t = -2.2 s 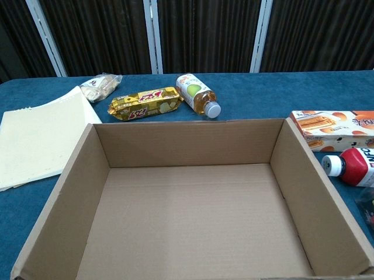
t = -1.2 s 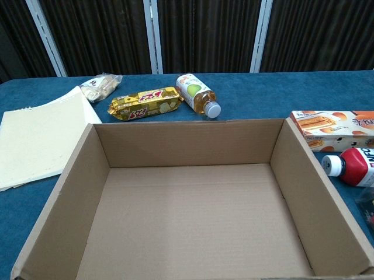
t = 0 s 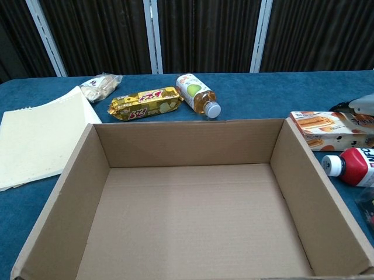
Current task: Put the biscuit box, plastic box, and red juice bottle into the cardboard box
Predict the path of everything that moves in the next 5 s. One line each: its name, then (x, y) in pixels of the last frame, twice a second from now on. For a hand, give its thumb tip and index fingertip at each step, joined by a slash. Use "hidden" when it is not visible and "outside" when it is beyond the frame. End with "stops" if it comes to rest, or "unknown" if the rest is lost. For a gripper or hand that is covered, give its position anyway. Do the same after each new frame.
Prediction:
orange and white biscuit box: (342, 131) (330, 122) (320, 88) (326, 56) (316, 96) (258, 158) (232, 177) (242, 171) (241, 166) stops
five-fingered robot hand: (368, 142)/(328, 113) (350, 133)/(317, 103) (343, 101)/(307, 64) (359, 71)/(318, 23) (350, 113)/(304, 59) (293, 172)/(237, 120) (269, 182)/(202, 124) (308, 141)/(235, 75) outside outside outside

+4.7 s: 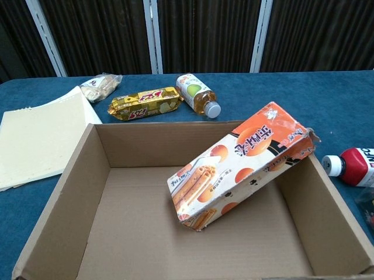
orange and white biscuit box: (241, 166) (241, 166) (241, 166) (241, 166) (241, 166) (241, 166) (241, 166) (227, 186) (221, 194) stops
clear plastic box of capsules: (372, 211) (372, 211) (372, 211) (370, 207) (369, 201) (369, 158) (363, 106) (320, 99) (255, 106) (258, 159) (258, 169)
red juice bottle: (366, 167) (366, 167) (366, 167) (361, 160) (358, 157) stops
five-fingered robot hand: outside outside outside outside outside outside outside (340, 103)/(279, 54) (296, 110)/(233, 63) (295, 138)/(215, 79) (340, 112)/(258, 53)

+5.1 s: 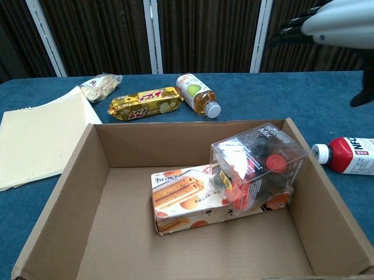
red juice bottle: (358, 156) (358, 156) (358, 156) (358, 156) (358, 144) (343, 110) (306, 68) (243, 111) (217, 141) (175, 187) (151, 256)
five-fingered robot hand: (351, 104)/(269, 45) outside (373, 160)/(348, 123) (373, 164)/(342, 133) (373, 153)/(341, 129) (358, 121)/(321, 93) (321, 82)/(273, 45) (265, 121)/(208, 89) (246, 155)/(156, 101) (257, 127)/(171, 71) (291, 92)/(217, 35)

